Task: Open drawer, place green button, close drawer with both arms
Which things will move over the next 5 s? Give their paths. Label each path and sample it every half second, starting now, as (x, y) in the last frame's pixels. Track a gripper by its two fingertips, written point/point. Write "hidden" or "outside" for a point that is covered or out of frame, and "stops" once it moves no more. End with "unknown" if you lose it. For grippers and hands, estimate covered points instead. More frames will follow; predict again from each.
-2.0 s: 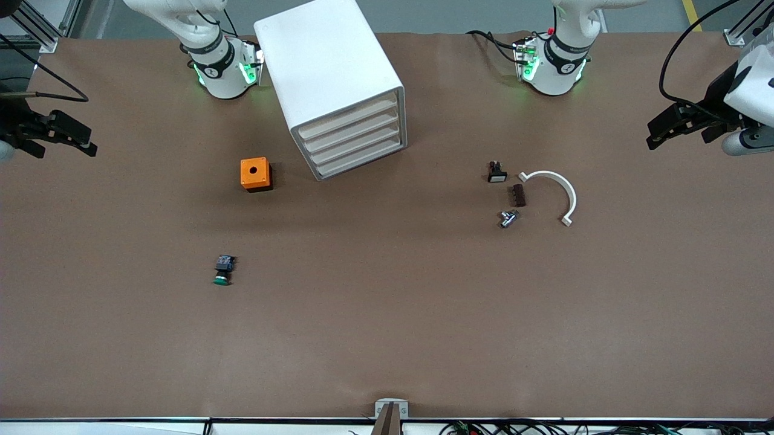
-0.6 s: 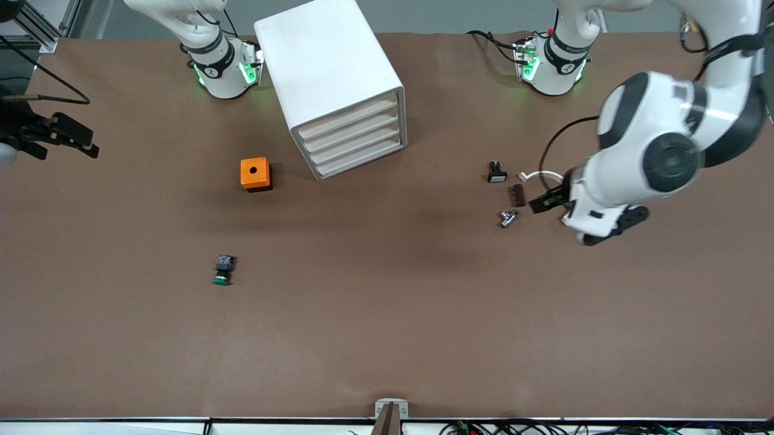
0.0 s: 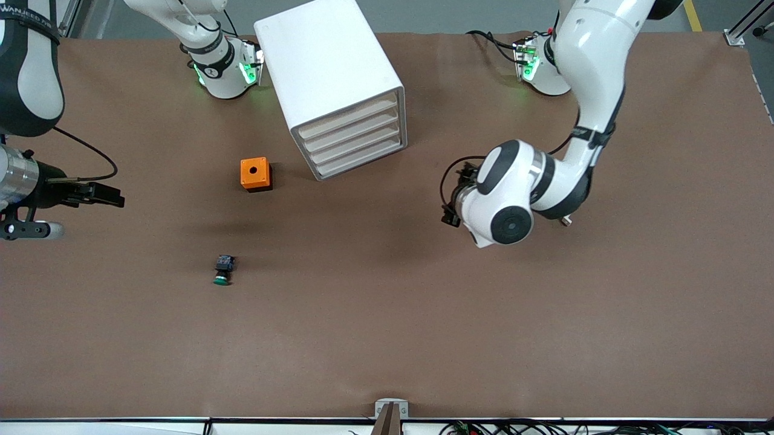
green push button: (224, 269) (224, 269) (224, 269) (224, 269) (224, 269) (224, 269) (224, 268) (234, 255) (278, 227) (335, 193) (355, 189)
white drawer: (343, 127) (343, 127) (343, 127) (343, 127) (343, 127) (347, 132) (360, 159) (366, 170) stops
robot's left gripper: (445, 206)/(458, 174) (411, 189)/(412, 158) (391, 173)/(386, 153) (377, 157)/(371, 140) (368, 145)/(365, 137) (371, 152)/(370, 149) (393, 192)/(392, 189) (399, 209)/(396, 192) (427, 240)/(421, 210) (449, 251)/(444, 217) (468, 257)/(471, 219)
robot's right gripper: (80, 202)/(121, 202) (140, 232)/(177, 236) (168, 249)/(201, 253) (196, 255)/(227, 258) (207, 258)/(236, 261) (211, 260)/(237, 263) (219, 261)/(232, 263) (228, 247)/(240, 253) (288, 209)/(298, 219) (341, 180)/(349, 191) (369, 173)/(376, 185)

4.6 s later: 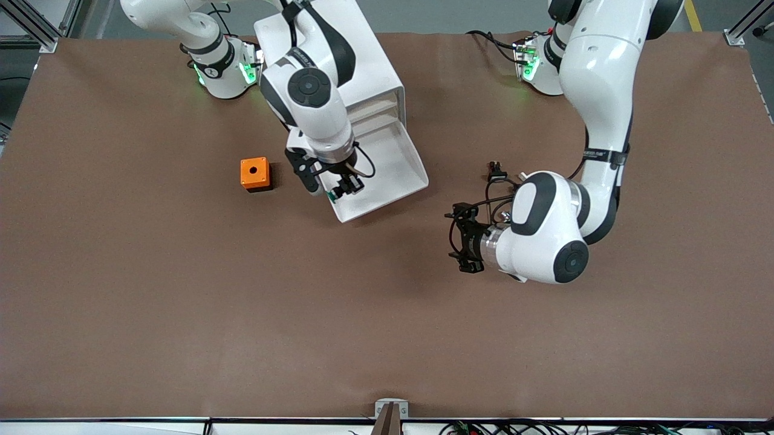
green push button: (342, 188) (357, 190) (371, 191) (375, 190) (375, 190) (373, 186) (365, 173) hidden hidden (351, 141) (351, 141)
white drawer: (366, 170) (366, 170) (366, 170) (366, 170) (366, 170) (364, 166) (354, 146) (344, 129) stops
robot's left gripper: (451, 252)/(447, 217) (470, 258)/(475, 220) (470, 257)/(492, 226) (437, 250)/(466, 228) (398, 240)/(427, 223) (379, 225)/(406, 211) (356, 194)/(381, 178) (344, 169)/(368, 152) (344, 171)/(367, 152) (400, 230)/(422, 205) (509, 254)/(538, 228)
robot's right gripper: (347, 178)/(354, 190) (371, 174)/(378, 185) (375, 175)/(386, 193) (346, 180)/(370, 203) (236, 214)/(273, 227) (112, 209)/(156, 211) (77, 189)/(122, 189) (61, 189)/(107, 188) (42, 190)/(90, 189) (47, 185)/(94, 183) (54, 177)/(100, 175)

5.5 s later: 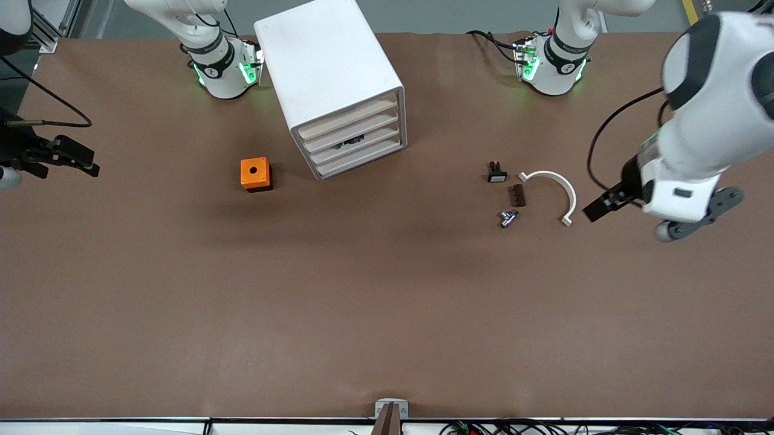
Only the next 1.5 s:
robot's left gripper: (592, 214)/(630, 191) (649, 175)/(693, 160) (650, 153)/(698, 145) (648, 145)/(697, 139)

